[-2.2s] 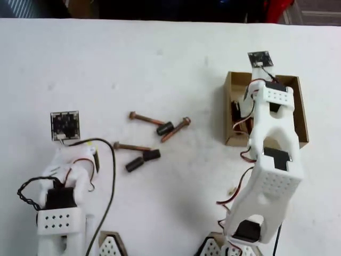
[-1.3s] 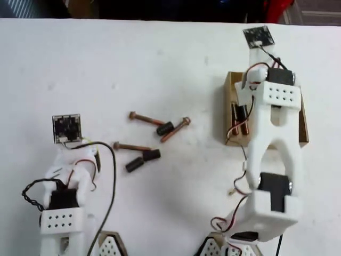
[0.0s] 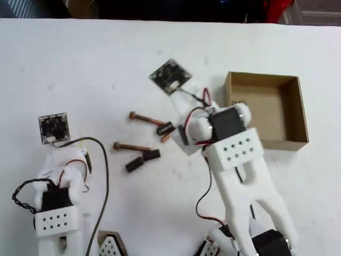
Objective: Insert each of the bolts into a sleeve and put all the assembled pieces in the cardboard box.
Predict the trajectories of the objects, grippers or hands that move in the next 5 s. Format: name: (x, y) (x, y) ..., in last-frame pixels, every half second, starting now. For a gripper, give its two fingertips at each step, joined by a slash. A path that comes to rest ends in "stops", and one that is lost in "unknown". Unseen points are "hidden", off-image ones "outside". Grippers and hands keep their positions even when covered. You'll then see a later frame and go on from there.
left gripper: (71, 151)/(80, 148) (70, 151)/(80, 148) (66, 152)/(75, 149) (58, 153)/(68, 149) (55, 153)/(65, 149) stops
right gripper: (189, 142)/(201, 133) (171, 153)/(181, 142) (164, 161)/(167, 147) (160, 162)/(159, 148) (157, 163)/(153, 148) (155, 163)/(150, 148) (153, 162)/(149, 148) (153, 160)/(150, 150) (153, 159)/(150, 149) (169, 155)/(171, 146) (185, 150)/(192, 143)

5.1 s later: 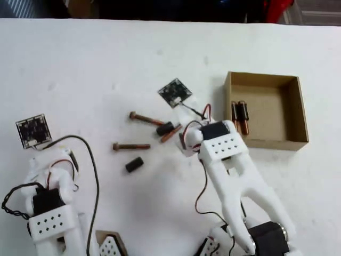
black sleeve: hidden (192, 148) (189, 152) (190, 154) (191, 154) (191, 153) (193, 150) (195, 145) hidden (212, 142) (210, 149)
left gripper: (55, 153)/(65, 149) (55, 153)/(65, 149) (55, 153)/(65, 149) (55, 153)/(65, 149) (55, 153)/(65, 149) (55, 153)/(65, 149) (58, 153)/(68, 149) (65, 153)/(75, 151) (74, 153)/(83, 152) (82, 153)/(92, 153) (88, 153)/(97, 155)
right gripper: (189, 149)/(197, 142) (189, 152)/(196, 144) (186, 156)/(191, 147) (186, 156)/(193, 148) (186, 156)/(193, 148) (186, 155)/(194, 148) (189, 152)/(197, 145) (195, 146)/(203, 139) (204, 143)/(213, 136) (207, 145)/(217, 138) (205, 152)/(214, 145)

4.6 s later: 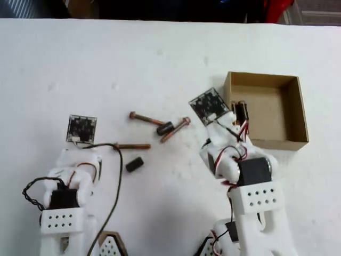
black sleeve: (210, 143) (209, 150) (211, 153) stops
left gripper: (83, 153)/(92, 154) (89, 153)/(98, 155) (92, 149)/(101, 153) (98, 148)/(106, 153) (103, 139)/(111, 144) (107, 135)/(115, 138) (111, 138)/(119, 140) (115, 140)/(123, 141) (128, 143)/(136, 141) (122, 148)/(129, 140) (122, 149)/(138, 132)
right gripper: (206, 147)/(215, 140) (205, 153)/(214, 146) (206, 155)/(215, 149) stops

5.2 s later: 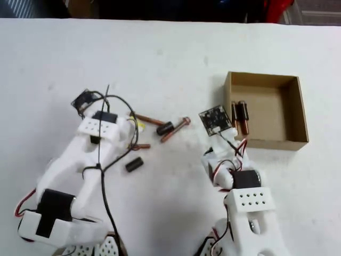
copper bolt: (131, 146) (131, 146) (131, 146) (131, 146) (131, 145) (130, 143) (129, 143) (123, 143) (121, 138) (116, 137) (110, 142)
left gripper: (123, 150)/(142, 129) (123, 150)/(141, 130) (123, 151)/(141, 132) (123, 151)/(140, 134) (123, 148)/(139, 132) (121, 146)/(137, 130) (118, 143)/(132, 130) (113, 141)/(120, 134) (112, 135)/(119, 130) (109, 134)/(115, 129) (104, 137)/(111, 134)

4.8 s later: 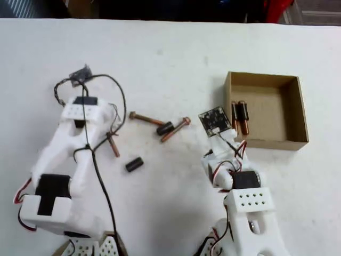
black sleeve: (210, 154) (210, 154) (210, 154) (210, 154) (210, 154) (210, 154) (210, 154) (210, 154) (210, 154) (207, 154) (188, 155)
copper bolt: (111, 140) (108, 145) (106, 147) (104, 146) (103, 146) (102, 146) (102, 147) (102, 146) (101, 146) (102, 146) (104, 145)
left gripper: (105, 135)/(112, 132) (103, 139)/(110, 136) (102, 141)/(109, 140) (101, 142)/(108, 142) (100, 141)/(107, 142) (100, 141)/(107, 142) (99, 140)/(106, 141) (99, 140)/(106, 141) (99, 140)/(106, 141) (100, 139)/(107, 140) (103, 137)/(110, 139)
right gripper: (206, 157)/(215, 150) (206, 157)/(215, 150) (206, 157)/(215, 150) (206, 157)/(215, 150) (206, 157)/(215, 150) (206, 157)/(215, 150) (206, 157)/(215, 150) (206, 157)/(215, 150) (206, 157)/(215, 150) (202, 157)/(211, 150) (183, 158)/(192, 150)

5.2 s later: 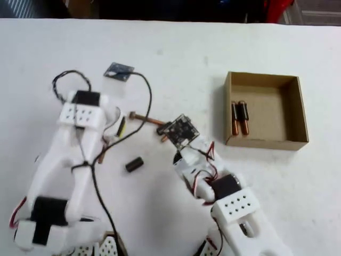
black sleeve: (180, 156) (175, 151) (174, 150) (172, 150) (171, 147) (166, 147) (159, 144) (152, 142) stops
copper bolt: (105, 145) (100, 150) (100, 150) (102, 145) hidden (110, 115) (124, 111) (134, 108) (138, 112) (143, 117) (144, 117)
left gripper: (104, 136)/(111, 138) (99, 140)/(106, 143) (99, 140)/(106, 142) (100, 134)/(108, 136) (110, 119)/(119, 121) (107, 109)/(118, 111) (119, 106)/(132, 109) (128, 104)/(143, 107) (132, 109)/(147, 111) (137, 113)/(152, 116) (137, 113)/(152, 116)
right gripper: (175, 158)/(184, 150) (170, 151)/(180, 144) (167, 151)/(178, 143) (165, 151)/(175, 143) (164, 145)/(174, 138) (159, 145)/(170, 138) (151, 144)/(163, 135) (145, 143)/(157, 133) stops

